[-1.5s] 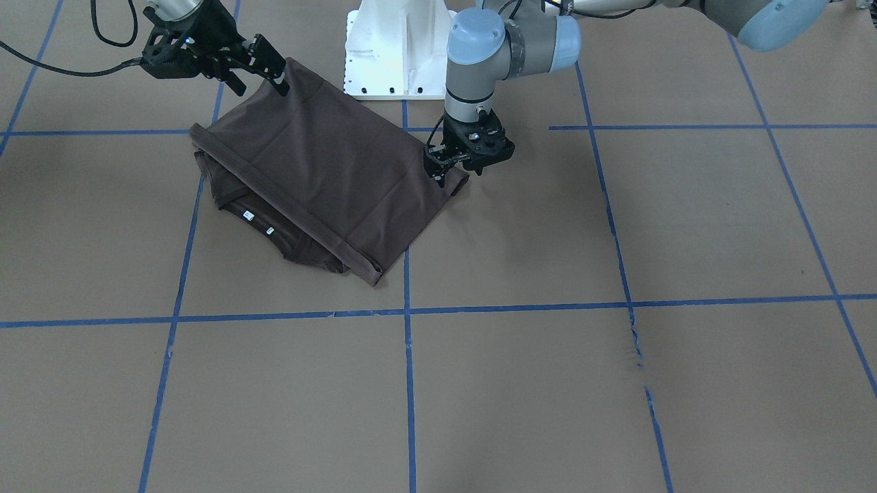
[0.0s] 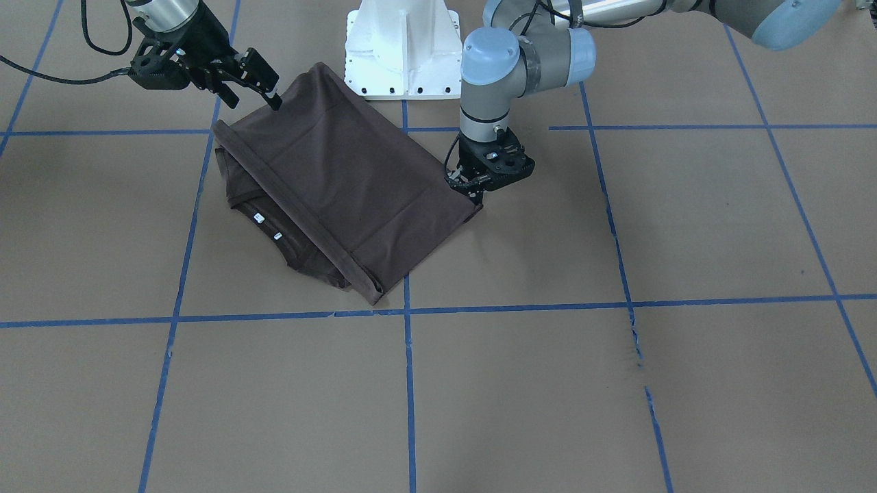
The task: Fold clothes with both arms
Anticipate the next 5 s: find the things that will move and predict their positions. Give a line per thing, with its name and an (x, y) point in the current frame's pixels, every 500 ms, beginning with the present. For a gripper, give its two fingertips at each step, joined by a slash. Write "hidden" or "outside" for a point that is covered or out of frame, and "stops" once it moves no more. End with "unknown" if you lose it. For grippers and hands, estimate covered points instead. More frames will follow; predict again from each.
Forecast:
dark brown T-shirt: (340, 183) (357, 213) (375, 242) (388, 264) (391, 266) stops
robot's left gripper: (476, 203)/(476, 203) (506, 269)/(506, 269) (493, 340)/(493, 340) (482, 372)/(481, 372) (487, 384)/(485, 384) (525, 383)/(475, 390) (545, 334)/(488, 337) (549, 297)/(491, 297) stops
robot's right gripper: (278, 108)/(238, 106) (276, 112)/(237, 110) (276, 116)/(236, 113) (280, 125)/(240, 121) (287, 130)/(248, 127) (291, 150)/(249, 146) (325, 170)/(279, 164) (354, 167)/(308, 162) (359, 163)/(315, 160) (353, 162)/(310, 159) (348, 163)/(304, 160)

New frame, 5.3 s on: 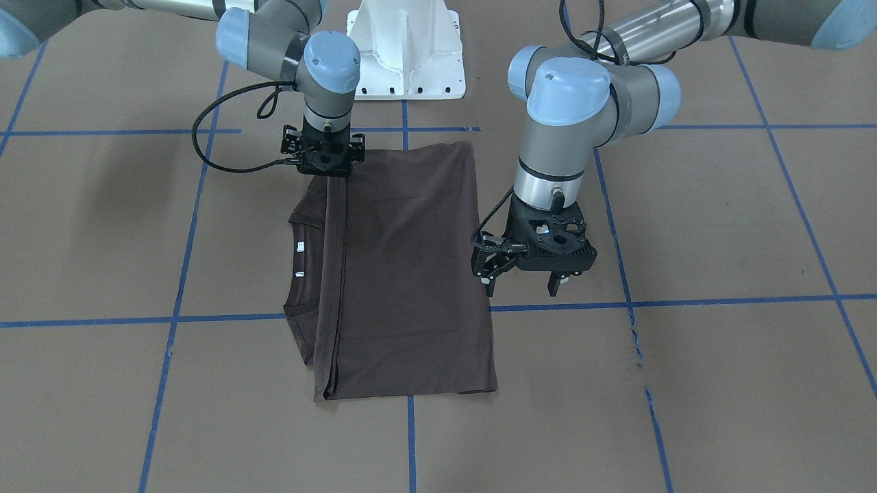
robot's left gripper: (548, 294)/(491, 294) (547, 294)/(489, 293) (545, 294)/(488, 293) (540, 262)/(487, 263) (503, 178)/(461, 183) (480, 152)/(446, 161) (481, 152)/(452, 162) (479, 151)/(452, 161) (474, 150)/(450, 159) (458, 153)/(457, 153) (458, 152)/(457, 152)
robot's right gripper: (343, 166)/(300, 162) (318, 171)/(273, 167) (291, 172)/(243, 167) (316, 175)/(266, 175) (338, 161)/(287, 164) (341, 157)/(291, 160) (342, 156)/(292, 160) (342, 156)/(291, 160) (341, 156)/(291, 160) (339, 156)/(289, 160) (341, 152)/(291, 152)

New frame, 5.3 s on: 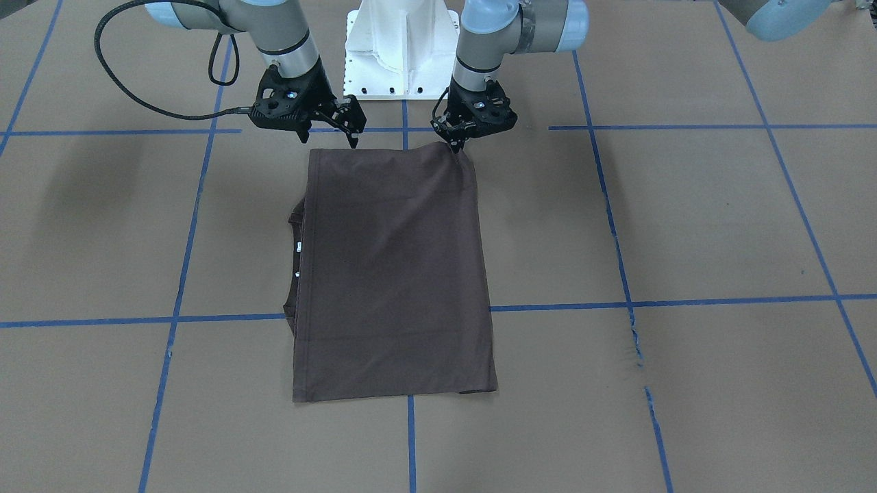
dark brown T-shirt: (392, 273) (392, 273) (392, 273) (392, 273) (392, 273) (392, 273) (392, 273) (392, 268) (392, 262) (393, 252) (396, 233)
robot's left gripper: (456, 152)/(455, 152) (456, 152)/(455, 152) (456, 152)/(455, 152) (456, 152)/(455, 152) (456, 152)/(455, 152) (456, 152)/(455, 152) (456, 151)/(455, 151) (455, 151)/(454, 151) (455, 146)/(454, 146) (449, 124)/(448, 124) (457, 94)/(456, 94)
robot's right gripper: (352, 146)/(307, 141) (334, 160)/(295, 152) (335, 173)/(296, 164) (338, 175)/(299, 166) (338, 176)/(304, 168) (335, 177)/(311, 171) (335, 177)/(316, 173) (327, 177)/(324, 176) (329, 172)/(327, 172) (329, 148)/(327, 148) (325, 129)/(324, 129)

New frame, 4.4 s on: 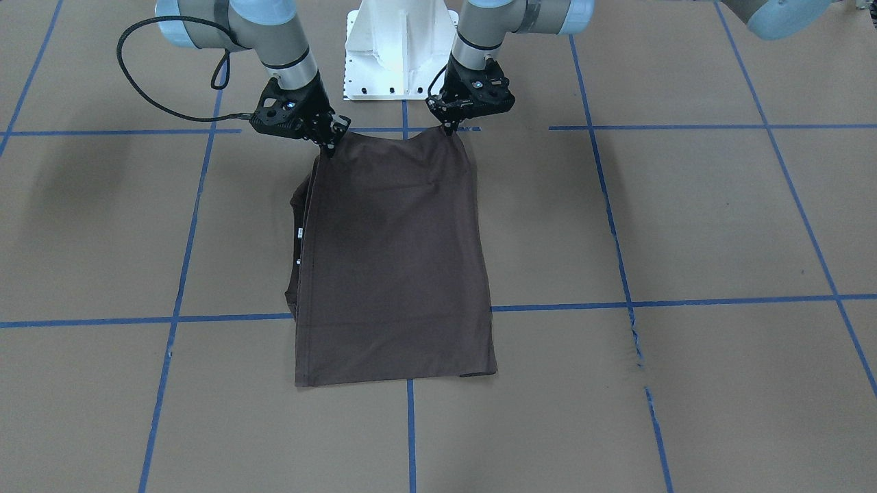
dark brown T-shirt: (392, 257) (395, 238) (397, 223) (399, 249) (398, 265) (397, 280) (396, 288) stops
robot's left gripper: (450, 134)/(449, 134) (456, 96)/(455, 96) (456, 104)/(454, 104) (476, 170)/(474, 171) (487, 232)/(485, 233) (505, 294)/(497, 296) (571, 345)/(524, 352) (589, 314)/(536, 315) (754, 307)/(690, 297) outside outside
robot's right gripper: (331, 156)/(329, 155) (324, 131)/(322, 131) (330, 141)/(328, 141) (329, 197)/(327, 196) (336, 256)/(333, 256) (324, 319)/(318, 316) (319, 373)/(281, 359) (264, 374)/(210, 361) (16, 343)/outside outside outside

